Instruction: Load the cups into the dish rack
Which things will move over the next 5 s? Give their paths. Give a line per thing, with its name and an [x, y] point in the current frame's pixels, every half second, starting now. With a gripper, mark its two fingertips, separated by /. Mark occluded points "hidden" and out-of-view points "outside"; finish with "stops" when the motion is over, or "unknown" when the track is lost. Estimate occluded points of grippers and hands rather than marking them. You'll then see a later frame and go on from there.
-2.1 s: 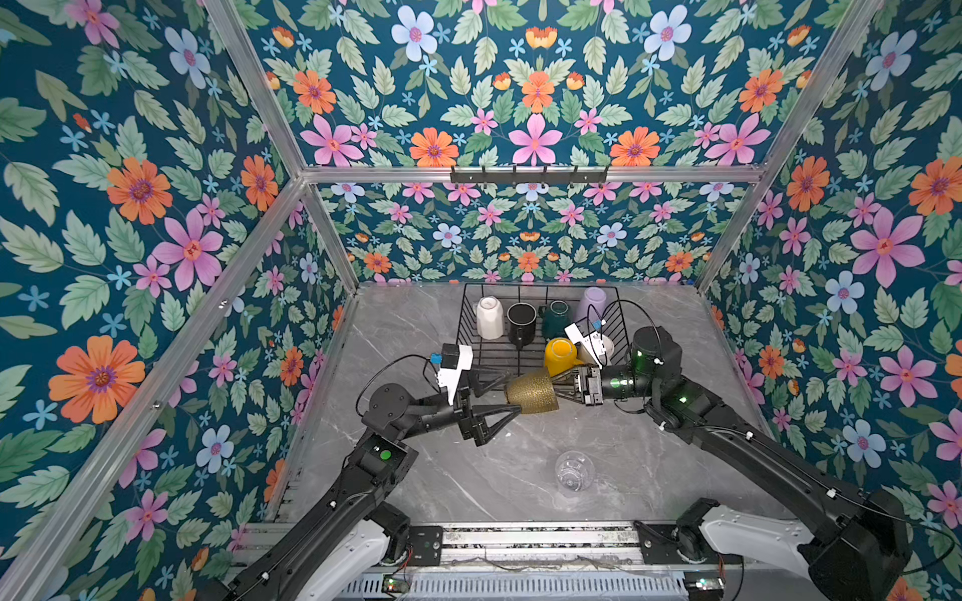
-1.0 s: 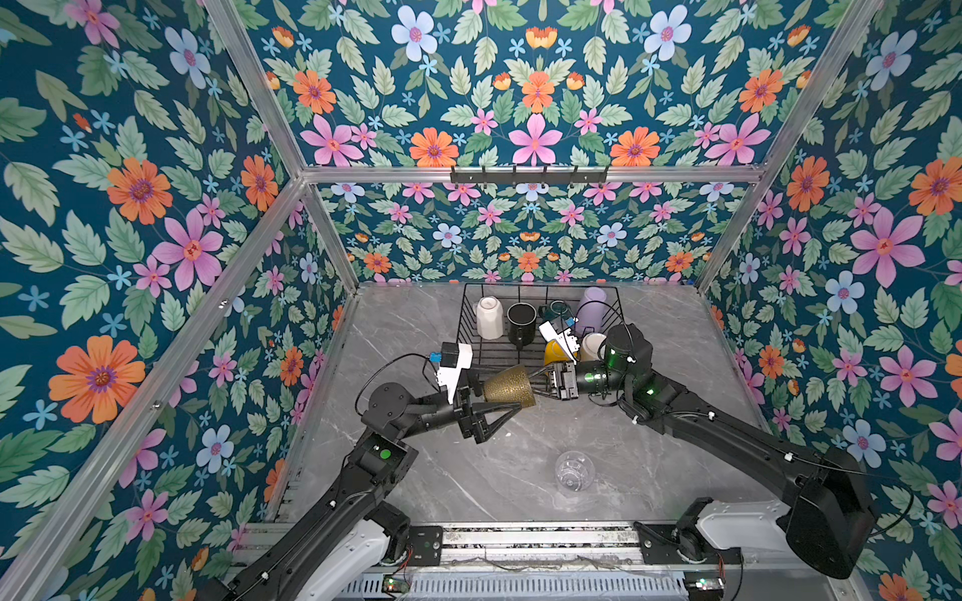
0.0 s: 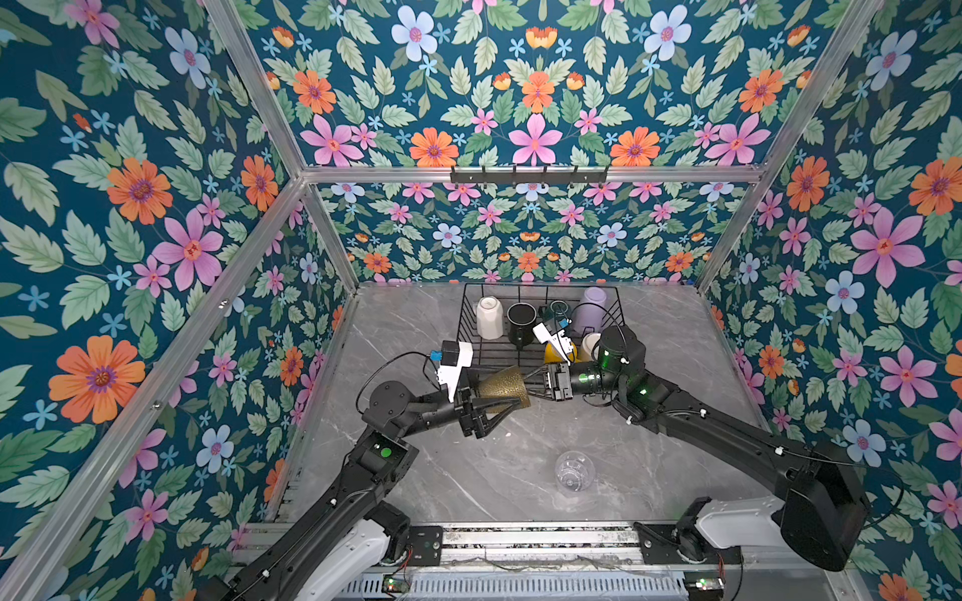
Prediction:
amber textured cup: [504, 389] [502, 389] [500, 389] [498, 386] [495, 369] [489, 343] [487, 334] [489, 343] [488, 348] stops
robot's left gripper: [510, 372]/[519, 398] [510, 373]/[516, 391] [508, 372]/[516, 394] [506, 371]/[514, 394] [494, 343]/[512, 357] [482, 325]/[508, 330] [478, 334]/[503, 341] [482, 341]/[505, 349] [478, 347]/[500, 353] stops
robot's right gripper: [512, 385]/[512, 385] [509, 383]/[509, 383] [512, 384]/[514, 384] [553, 369]/[566, 369] [559, 371]/[577, 371] [566, 373]/[587, 373] stops

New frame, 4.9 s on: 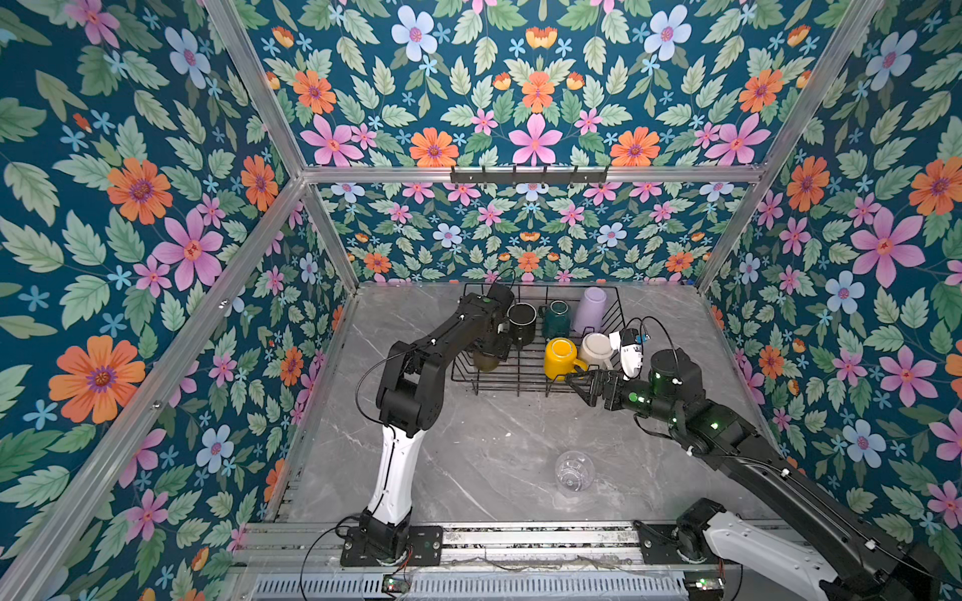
clear plastic cup: [574, 470] [574, 470] [574, 470] [574, 470] [574, 470] [574, 470] [573, 470] [570, 463] [562, 434] [553, 399] [544, 365]
robot's left gripper: [473, 349]/[499, 356] [470, 347]/[502, 355] [467, 312]/[504, 317] [452, 318]/[489, 320] [438, 332]/[474, 331] [438, 334]/[473, 333] [434, 336]/[470, 335] [435, 340]/[470, 338] [441, 341]/[475, 342] [464, 344]/[493, 356] [493, 359]/[513, 381]
robot's right gripper: [566, 378]/[589, 378] [567, 379]/[591, 379] [573, 393]/[600, 392] [576, 437]/[603, 433] [582, 464]/[606, 460] [584, 469]/[601, 466] [581, 466]/[588, 464] [580, 461]/[582, 460] [575, 446]/[577, 446] [570, 414]/[571, 414] [560, 368]/[560, 369]

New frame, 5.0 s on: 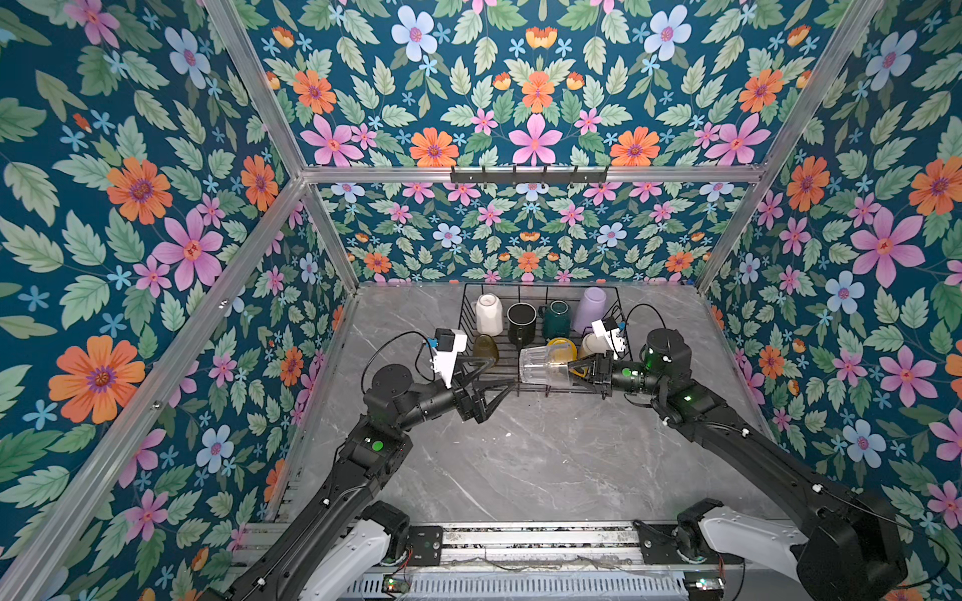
clear plastic cup: [544, 365] [531, 370] [517, 376] [505, 380] [503, 379] [502, 379] [501, 376] [501, 365] [502, 352] [508, 342] [517, 340]
robot's left gripper: [493, 359]/[513, 381] [500, 364]/[517, 388] [501, 365]/[518, 391] [505, 366]/[519, 393] [510, 369]/[521, 393] [509, 369]/[520, 392] [504, 365]/[517, 388] [503, 363]/[517, 384] [499, 352]/[517, 369] [498, 339]/[523, 346] [506, 339]/[534, 347]
robot's right gripper: [560, 368]/[560, 369] [547, 367]/[547, 367] [529, 376]/[529, 376] [515, 381]/[515, 381] [512, 382]/[512, 382] [513, 381]/[513, 382] [522, 375]/[523, 379] [561, 371]/[581, 372] [565, 374]/[590, 374] [570, 378]/[596, 377] [574, 381]/[602, 380]

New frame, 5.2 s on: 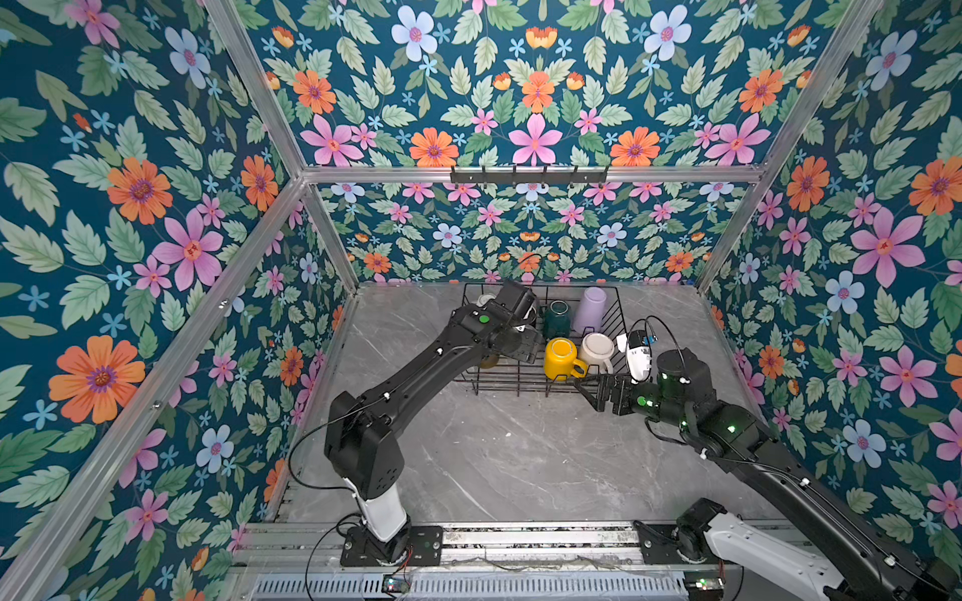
robot's left gripper: [507, 340]/[535, 349] [508, 351]/[534, 362] [509, 356]/[534, 368] [508, 361]/[532, 373] [508, 360]/[532, 372] [505, 358]/[534, 372] [500, 342]/[534, 354] [473, 333]/[513, 341] [394, 361]/[437, 356] [355, 391]/[395, 377] [363, 385]/[400, 372]
robot's right gripper: [575, 382]/[602, 381] [576, 383]/[603, 381] [576, 384]/[603, 381] [576, 384]/[603, 381] [576, 385]/[603, 383] [576, 385]/[604, 382] [577, 384]/[604, 382] [575, 385]/[603, 383] [593, 379]/[626, 382] [636, 383]/[675, 391] [654, 380]/[694, 388]

